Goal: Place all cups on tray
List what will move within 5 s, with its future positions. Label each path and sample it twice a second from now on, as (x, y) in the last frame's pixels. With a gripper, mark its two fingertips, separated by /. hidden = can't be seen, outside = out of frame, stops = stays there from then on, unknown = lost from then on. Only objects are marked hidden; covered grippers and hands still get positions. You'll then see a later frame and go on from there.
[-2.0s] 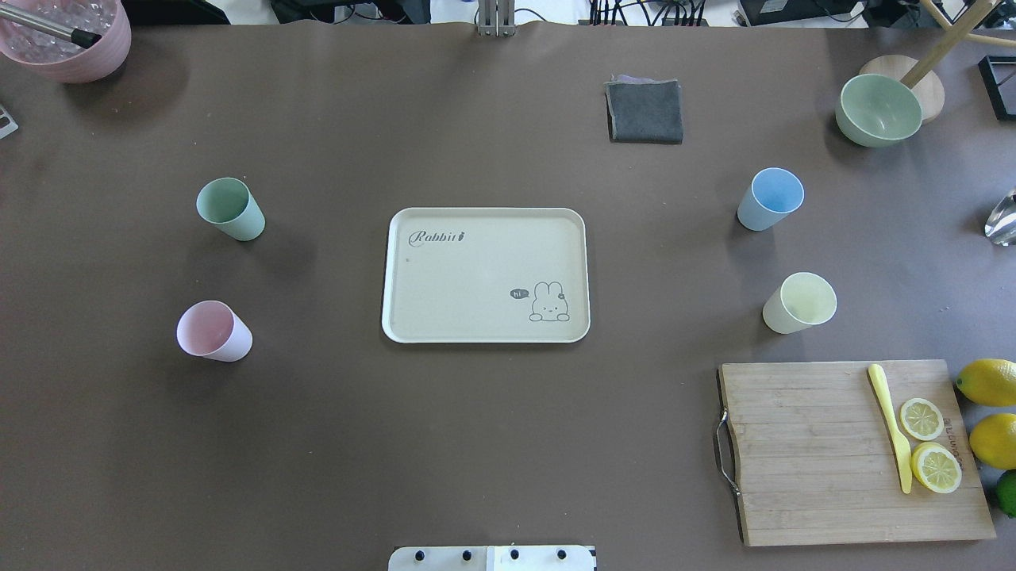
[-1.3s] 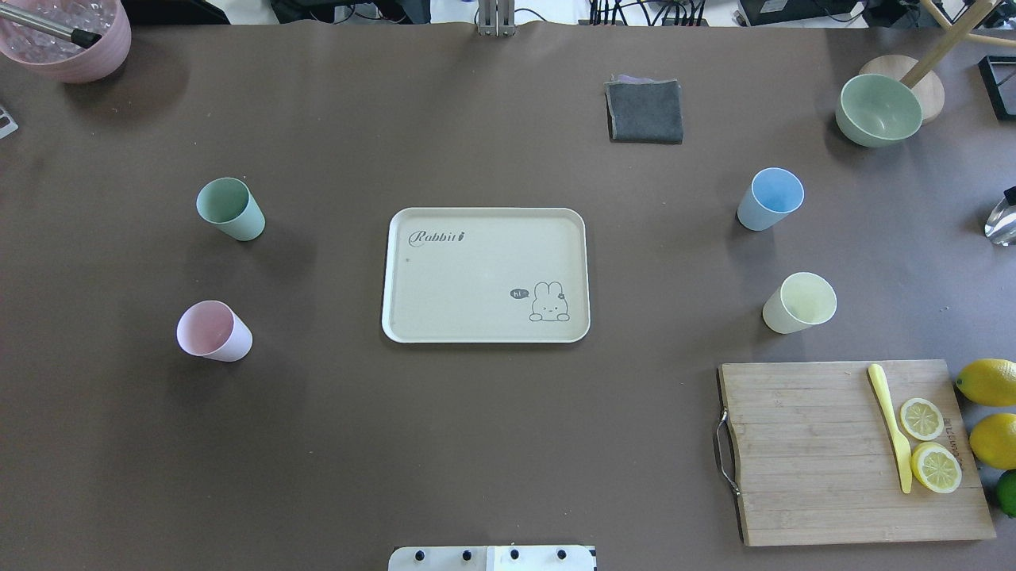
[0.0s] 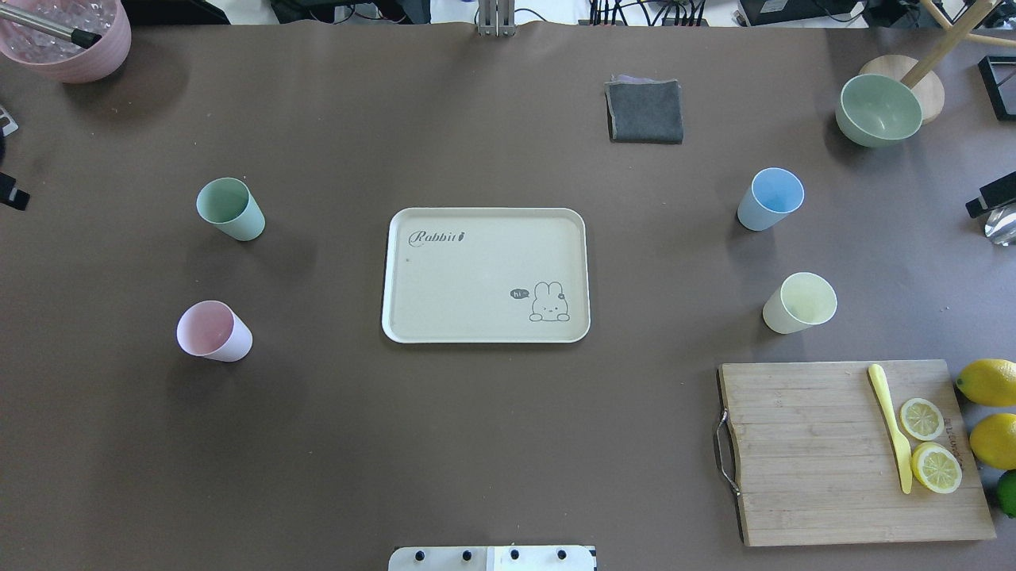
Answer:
pink cup: (214, 332) (214, 332) (215, 331) (253, 319) (291, 306) (344, 306) (386, 311) (395, 314) stops
pale yellow cup: (800, 303) (800, 303) (800, 303) (800, 303) (800, 303) (801, 303) (783, 292) (720, 261) (636, 249) (581, 272) (574, 281)
robot's left gripper: outside/(16, 200) (87, 256)/(147, 261) (149, 309)/(203, 316) (181, 327)/(202, 330) (253, 309)/(254, 309) (336, 294)/(337, 294) (361, 310)/(363, 310) (369, 315)/(370, 315) (362, 298)/(389, 298) (307, 239)/(368, 236) (273, 207)/(334, 205)
robot's right gripper: (974, 210)/outside (898, 236)/(954, 228) (862, 255)/(917, 248) (832, 261)/(887, 255) (817, 283)/(871, 276) (818, 298)/(853, 293) (811, 294)/(813, 293) (744, 257)/(746, 257) (654, 246)/(656, 246) (598, 285)/(600, 285) (588, 294)/(591, 294)

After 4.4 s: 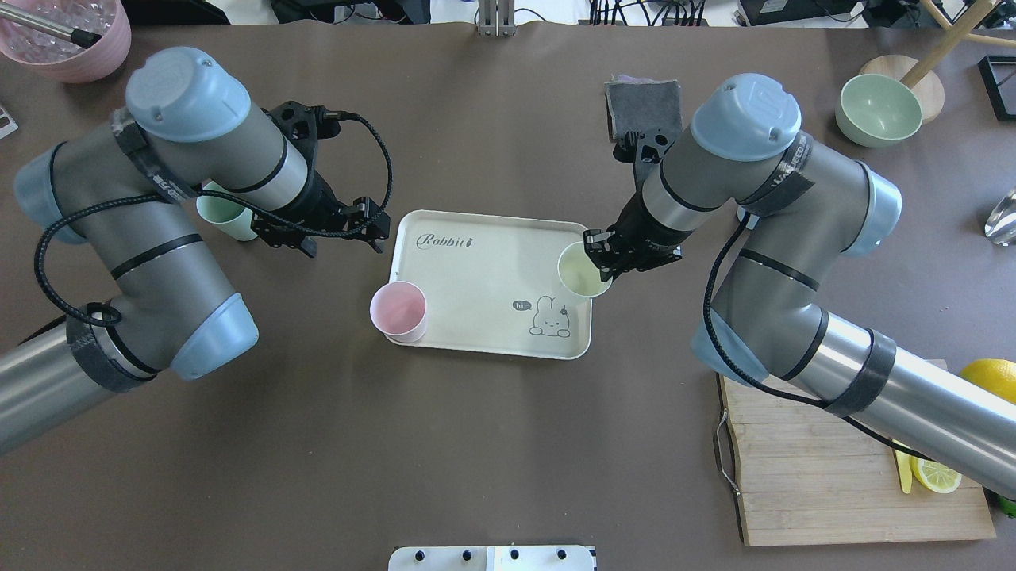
green cup: (230, 209) (230, 209) (230, 209) (230, 208) (232, 202) (256, 190) (337, 180) (388, 197) (402, 214) (412, 231) (416, 236)
pale yellow cup: (583, 270) (576, 279) (569, 288) (564, 295) stops
blue cup: hidden hidden hidden (772, 198) (772, 198) (772, 198) (772, 198) (773, 200) (699, 206) (619, 212) (562, 243)
robot's left gripper: (318, 251)/(377, 248) (282, 216)/(344, 213) (210, 174)/(270, 180) (165, 181)/(218, 191) (181, 195)/(206, 200) (231, 183)/(233, 183) (311, 176)/(313, 176) (363, 194)/(365, 194) (386, 225)/(389, 225) (372, 220)/(403, 218) (294, 161)/(353, 159)
robot's right gripper: (606, 275)/(608, 275) (587, 300)/(589, 300) (610, 236)/(649, 241) (687, 176)/(745, 181) (737, 151)/(795, 153) (786, 135)/(844, 134) (782, 177)/(839, 172) (780, 211)/(831, 205) (756, 198)/(762, 197) (648, 204)/(650, 205) (580, 252)/(582, 252)

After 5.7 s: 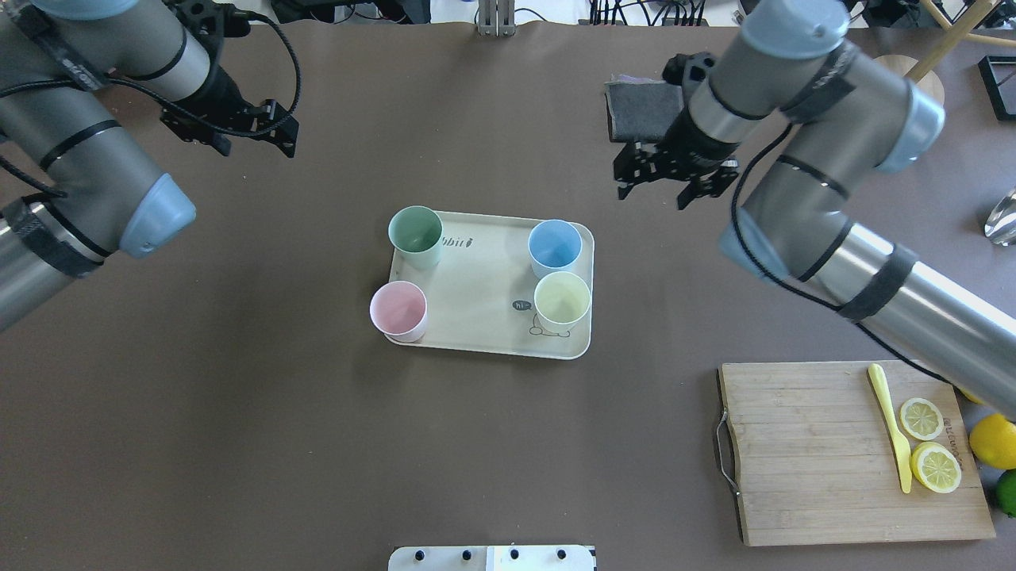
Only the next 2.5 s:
robot's left gripper: (232, 149)/(292, 151) (88, 133)/(151, 150) outside/(11, 166) outside outside outside
robot's right gripper: (620, 201)/(669, 208) (814, 155)/(871, 157) (994, 161)/outside outside outside outside

